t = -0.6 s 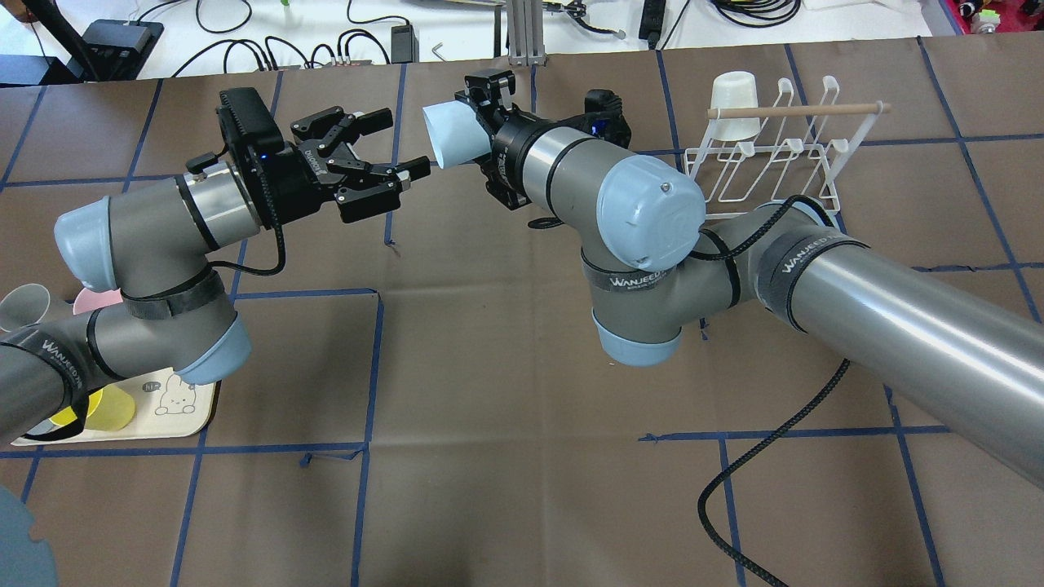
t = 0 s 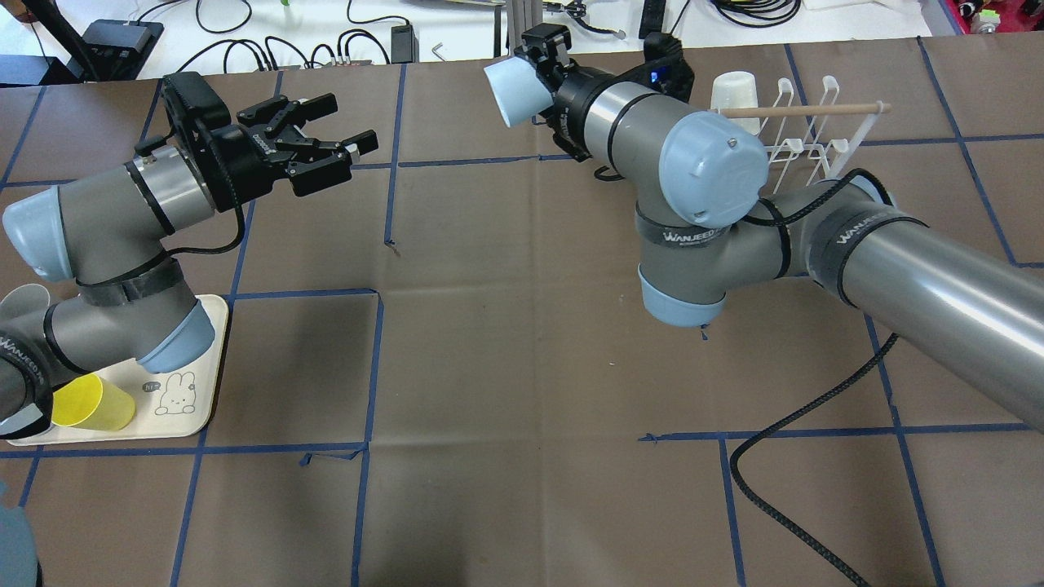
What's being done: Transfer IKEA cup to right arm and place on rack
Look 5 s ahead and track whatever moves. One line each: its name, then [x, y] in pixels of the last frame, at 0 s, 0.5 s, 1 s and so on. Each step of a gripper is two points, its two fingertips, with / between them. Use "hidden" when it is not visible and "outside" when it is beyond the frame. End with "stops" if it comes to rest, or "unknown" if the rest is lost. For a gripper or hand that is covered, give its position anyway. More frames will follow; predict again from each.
light blue cup: [520, 90] [629, 61] [738, 33] [809, 21] [829, 32] [834, 42] [837, 54] [837, 68] [811, 105] stops
robot's left gripper: [332, 97]/[371, 129] [282, 91]/[333, 104] [269, 105]/[332, 112] [238, 154]/[311, 156] [236, 170]/[311, 170] [236, 167]/[312, 165] stops
robot's right gripper: [535, 46]/[551, 94] [627, 4]/[661, 33] outside outside [819, 8]/[863, 1] [809, 39]/[852, 32] [812, 50]/[855, 43] [815, 57]/[863, 51] [816, 49]/[878, 42] [827, 20]/[894, 11] [817, 20]/[889, 14]

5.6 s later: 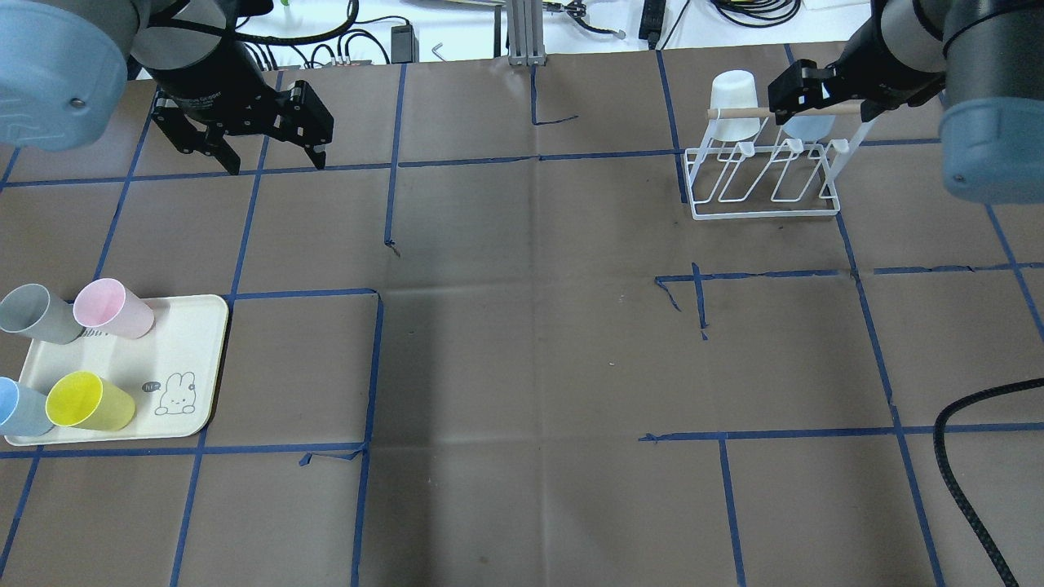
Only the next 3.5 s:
robot's right gripper: [780, 114]/[858, 111] [721, 181]/[803, 175] [694, 191]/[782, 180] [717, 200]/[805, 193] [717, 213]/[806, 208] stops

